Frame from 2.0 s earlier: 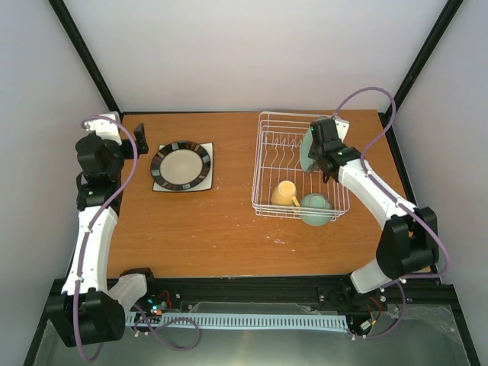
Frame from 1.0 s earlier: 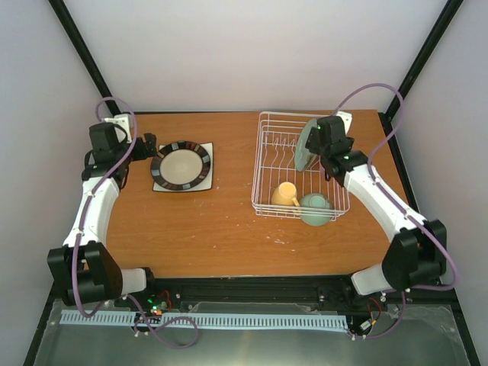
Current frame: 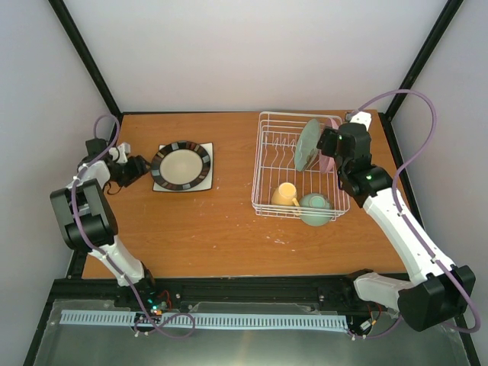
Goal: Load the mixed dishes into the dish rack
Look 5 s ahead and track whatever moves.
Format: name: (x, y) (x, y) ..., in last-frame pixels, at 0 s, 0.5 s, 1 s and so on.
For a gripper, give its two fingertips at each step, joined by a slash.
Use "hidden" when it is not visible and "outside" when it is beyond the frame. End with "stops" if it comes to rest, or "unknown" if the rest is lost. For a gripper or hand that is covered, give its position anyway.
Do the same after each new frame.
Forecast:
round plate with dark striped rim: (181, 165) (181, 165) (181, 165) (181, 165) (184, 165) (185, 163) (187, 163) (190, 162) (191, 158) (190, 151) (189, 152)
robot's left gripper: (140, 175)/(152, 167) (145, 174)/(156, 165) (150, 168)/(158, 161) (154, 168)/(158, 164) (157, 167)/(158, 167) (157, 163)/(157, 163) (159, 162)/(160, 161) (161, 159)/(161, 159) (161, 155)/(162, 155) (159, 146)/(159, 146) (161, 150)/(161, 149)
robot's right gripper: (328, 128)/(354, 135) (324, 128)/(350, 135) (320, 126)/(346, 132) (319, 124)/(345, 130) (319, 124)/(345, 130) (314, 124)/(339, 130) (258, 143)/(275, 140) (219, 167)/(232, 160) (216, 162)/(229, 155) (212, 163)/(225, 157) (203, 159)/(208, 157)

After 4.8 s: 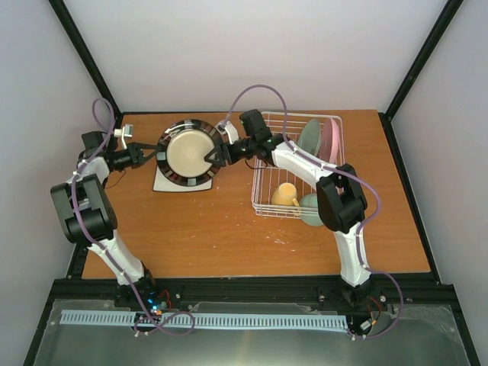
round plate with dark striped rim: (190, 153) (188, 152) (187, 176) (230, 140) (283, 128) (302, 132) (303, 137) (296, 137) (292, 140) stops
robot's left gripper: (160, 148)/(160, 148) (159, 146)/(159, 146) (149, 140)/(160, 134) (104, 118)/(133, 115) (103, 127)/(131, 122) (104, 132)/(132, 126) (102, 133)/(131, 127) (101, 133)/(129, 127) (104, 138)/(131, 131) (124, 153)/(145, 143) (140, 164)/(155, 154)
robot's right gripper: (204, 160)/(214, 155) (205, 157)/(206, 157) (203, 177)/(204, 177) (242, 146)/(243, 146) (303, 139)/(305, 139) (310, 150)/(312, 151) (310, 153)/(312, 153) (302, 149)/(304, 150) (295, 151)/(299, 153) (288, 138)/(302, 144) (317, 124)/(336, 133)

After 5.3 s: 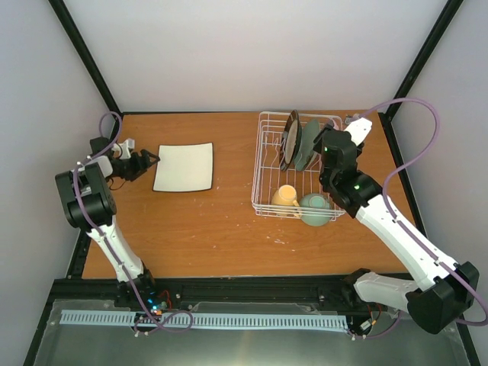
white square plate: (184, 167) (184, 167) (184, 167) (185, 168) (190, 169) (194, 171) (193, 164) (191, 153) (190, 151) stops
robot's left gripper: (146, 169)/(158, 159) (149, 163)/(159, 154) (156, 159)/(161, 152) (163, 158)/(167, 152) (171, 157)/(171, 157) (173, 157)/(173, 157) (171, 148)/(171, 147) (166, 134)/(167, 133) (163, 123)/(163, 123) stops
robot's right gripper: (332, 122)/(351, 132) (328, 123)/(348, 132) (324, 120)/(344, 129) (321, 120)/(341, 128) (322, 119)/(341, 128) (319, 119)/(339, 127) (302, 121)/(321, 126) (245, 145)/(259, 141) (228, 158)/(236, 156) (216, 155)/(222, 154) (211, 153)/(212, 153)

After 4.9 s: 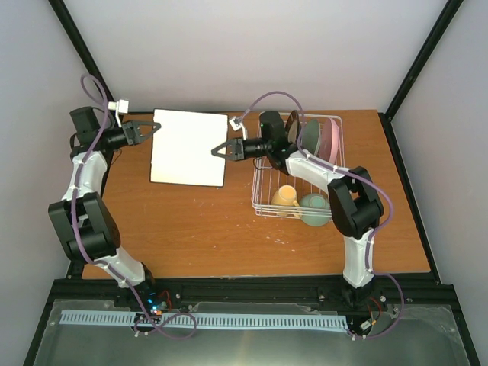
white square plate: (189, 148) (191, 154) (211, 144) (240, 131) (278, 119) (291, 115) (289, 121) (290, 134) (282, 141) (280, 141) (278, 140)
robot's left gripper: (161, 126)/(161, 125) (162, 129)/(164, 127) (147, 125)/(161, 120) (111, 116)/(138, 110) (111, 126)/(138, 118) (113, 129)/(140, 122) (118, 135)/(144, 128) (122, 138)/(147, 132) (123, 140)/(147, 133) stops
robot's right gripper: (212, 153)/(212, 153) (214, 158)/(215, 159) (226, 154)/(226, 155) (256, 140)/(258, 140) (302, 127)/(304, 127) (304, 118)/(307, 118) (297, 127)/(300, 127) (302, 135)/(304, 134) (294, 141)/(296, 141) (292, 142)/(294, 142) (289, 139)/(292, 139)

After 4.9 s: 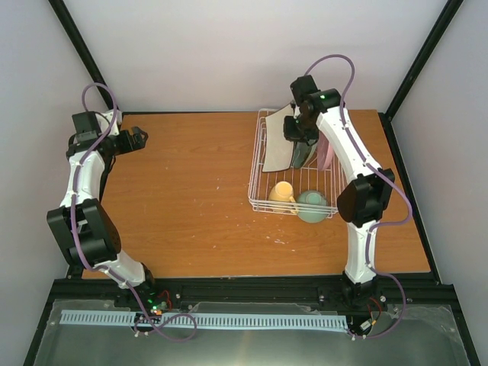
white square plate: (278, 140) (277, 141) (289, 123) (268, 133) (280, 111) (289, 118) (286, 125) (280, 125) (275, 127) stops
robot's left gripper: (123, 143)/(146, 136) (123, 143)/(146, 136) (123, 142)/(146, 135) (120, 140)/(144, 134) (117, 137)/(142, 131) (118, 138)/(143, 132) (119, 141)/(143, 134) (117, 140)/(141, 134) (115, 143)/(139, 136) stops
robot's right gripper: (290, 140)/(292, 140) (289, 142)/(291, 142) (299, 129)/(302, 130) (279, 151)/(282, 150) (279, 136)/(282, 136) (291, 139)/(293, 140) (288, 145)/(291, 145) (283, 142)/(285, 143) (275, 139)/(277, 140) (270, 142)/(272, 143) (260, 139)/(268, 141)

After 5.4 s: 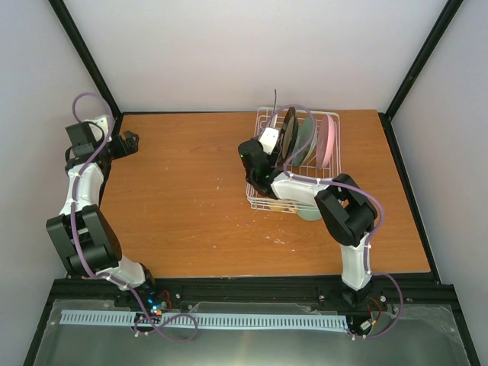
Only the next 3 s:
robot's left gripper: (113, 144)/(137, 137) (114, 145)/(137, 138) (113, 145)/(137, 138) (112, 143)/(136, 136) (114, 140)/(137, 132) (121, 136)/(142, 130) (108, 126)/(134, 124)
robot's right gripper: (257, 137)/(271, 141) (261, 132)/(277, 137) (266, 132)/(283, 136) (271, 127)/(290, 132) (287, 112)/(310, 117) (335, 132)/(364, 137) (356, 157)/(385, 163)

